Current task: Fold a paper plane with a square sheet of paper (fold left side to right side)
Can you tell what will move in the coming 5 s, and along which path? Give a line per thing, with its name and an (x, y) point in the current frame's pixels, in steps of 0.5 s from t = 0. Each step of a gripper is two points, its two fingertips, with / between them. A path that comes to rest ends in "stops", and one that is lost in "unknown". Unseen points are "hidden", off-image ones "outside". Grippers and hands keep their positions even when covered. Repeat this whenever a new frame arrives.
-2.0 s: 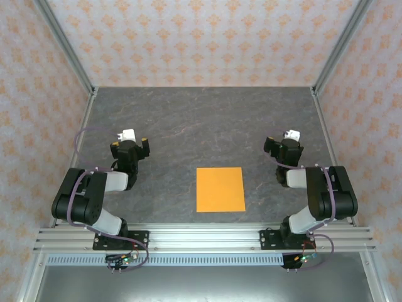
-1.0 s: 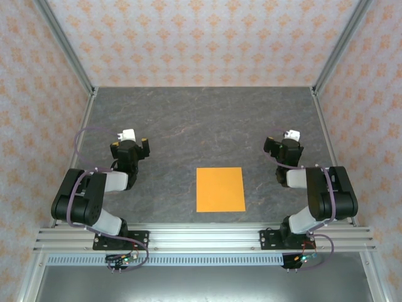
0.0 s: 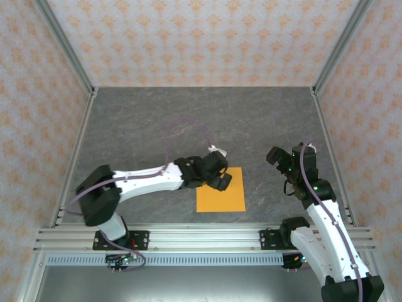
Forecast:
orange square paper: (220, 189) (220, 189) (218, 185) (216, 180) (214, 175) (214, 175) (214, 175) (214, 175) (213, 175) (209, 174) (207, 166)
robot's left gripper: (205, 167)/(225, 178) (214, 178)/(233, 188) (212, 179)/(232, 190) (209, 174)/(229, 183) (206, 162)/(225, 171) (194, 160)/(215, 164) (196, 180)/(216, 179) (196, 183)/(215, 182) (196, 183)/(215, 182) (192, 180)/(211, 178) (167, 162)/(184, 155)
robot's right gripper: (274, 153)/(293, 165) (273, 154)/(292, 168) (273, 154)/(291, 168) (272, 154)/(291, 168) (271, 155)/(289, 168) (243, 155)/(263, 165) (222, 152)/(243, 157) (218, 161)/(239, 165) (212, 166)/(232, 168) (214, 170)/(223, 171) (212, 168)/(214, 168)

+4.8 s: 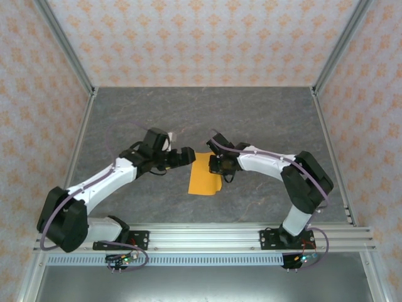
orange square paper: (207, 173) (207, 156) (207, 139) (204, 137) (201, 144) (199, 158) (198, 168) (202, 168) (204, 167) stops
robot's left gripper: (176, 163)/(194, 158) (162, 158)/(176, 150) (172, 137)/(180, 132) (186, 136)/(192, 134) (188, 138)/(188, 138) (184, 164)/(184, 164) (181, 165)/(184, 164) (190, 162)/(196, 159) (197, 161)/(201, 158) (199, 161)/(201, 160) (193, 159)/(197, 157)
robot's right gripper: (214, 169)/(217, 170) (216, 159)/(218, 160) (215, 134)/(216, 135) (208, 131)/(208, 132) (214, 133)/(223, 136) (223, 152)/(234, 156) (214, 168)/(217, 169) (212, 169)/(217, 170) (211, 157)/(219, 162) (202, 156)/(207, 160) (210, 160)/(210, 160)

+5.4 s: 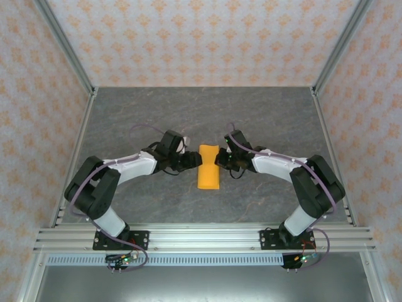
robot's right gripper: (217, 162)/(217, 162) (218, 162)/(224, 164) (225, 158)/(234, 161) (226, 159)/(235, 162) (226, 159)/(235, 162) (226, 159)/(235, 162) (226, 160)/(235, 163) (222, 161)/(230, 164) (218, 163)/(224, 166) (220, 161)/(224, 163) (217, 167)/(218, 168)

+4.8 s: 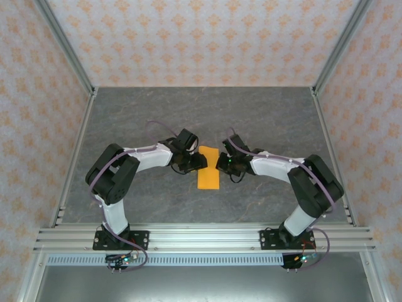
robot's left gripper: (197, 169)/(205, 167) (197, 169)/(205, 167) (196, 169)/(204, 167) (201, 163)/(205, 162) (205, 167)/(208, 166) (200, 173)/(203, 172) (192, 166)/(195, 165) (204, 164)/(207, 163) stops
robot's right gripper: (219, 167)/(220, 167) (217, 169)/(218, 169) (218, 169)/(219, 170) (218, 169)/(219, 170) (218, 169)/(219, 170) (218, 170)/(219, 170) (218, 170)/(219, 170) (218, 170)/(219, 170) (218, 169)/(219, 170) (212, 151)/(214, 152) (211, 157)/(212, 157)

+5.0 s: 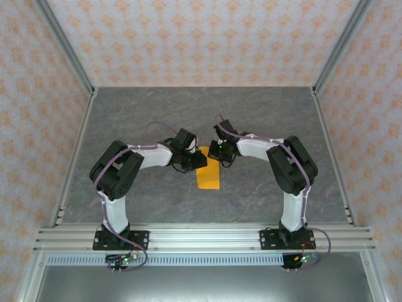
robot's left gripper: (203, 166)/(206, 165) (203, 166)/(206, 165) (204, 166)/(206, 166) (204, 166)/(207, 166) (201, 171)/(205, 170) (201, 174)/(204, 173) (200, 183)/(203, 183) (199, 184)/(203, 183) (203, 182)/(207, 182) (198, 192)/(202, 192) (204, 167)/(207, 167)

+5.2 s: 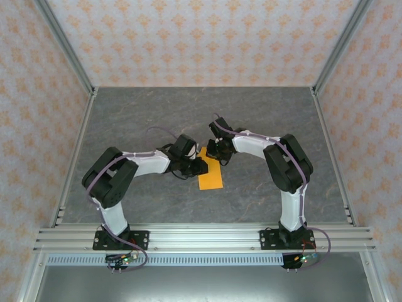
robot's left gripper: (204, 172)/(208, 172) (205, 174)/(208, 173) (205, 174)/(208, 173) (208, 167)/(211, 166) (206, 164)/(209, 163) (205, 160)/(208, 159) (202, 150)/(205, 148) (195, 140)/(198, 138) (192, 151)/(196, 150) (205, 159)/(208, 158) (207, 164)/(210, 163)
robot's right gripper: (210, 157)/(211, 157) (213, 148)/(216, 149) (218, 183)/(219, 183) (218, 183)/(220, 183) (219, 183)/(220, 183) (219, 182)/(220, 183) (219, 182)/(220, 182) (219, 182)/(222, 183) (223, 162)/(232, 164) (213, 153)/(215, 154) (209, 153)/(211, 154)

